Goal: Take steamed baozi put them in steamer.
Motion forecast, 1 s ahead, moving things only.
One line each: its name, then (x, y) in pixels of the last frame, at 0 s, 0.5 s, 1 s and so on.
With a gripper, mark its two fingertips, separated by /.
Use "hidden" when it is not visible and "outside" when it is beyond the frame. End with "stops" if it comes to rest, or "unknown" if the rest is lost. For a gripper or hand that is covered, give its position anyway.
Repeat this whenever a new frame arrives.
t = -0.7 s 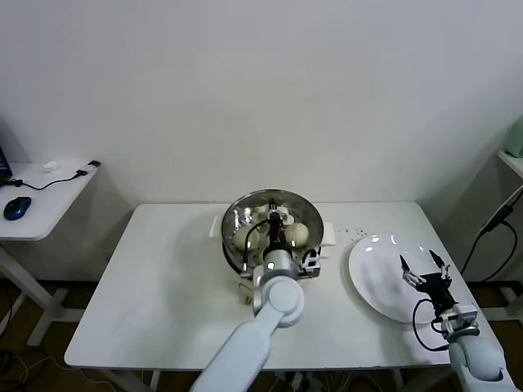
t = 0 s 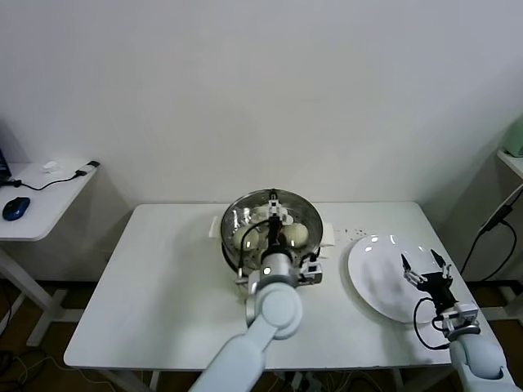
robot's left gripper: (274, 191)/(275, 211) (241, 198)/(247, 223) (175, 214)/(197, 235)

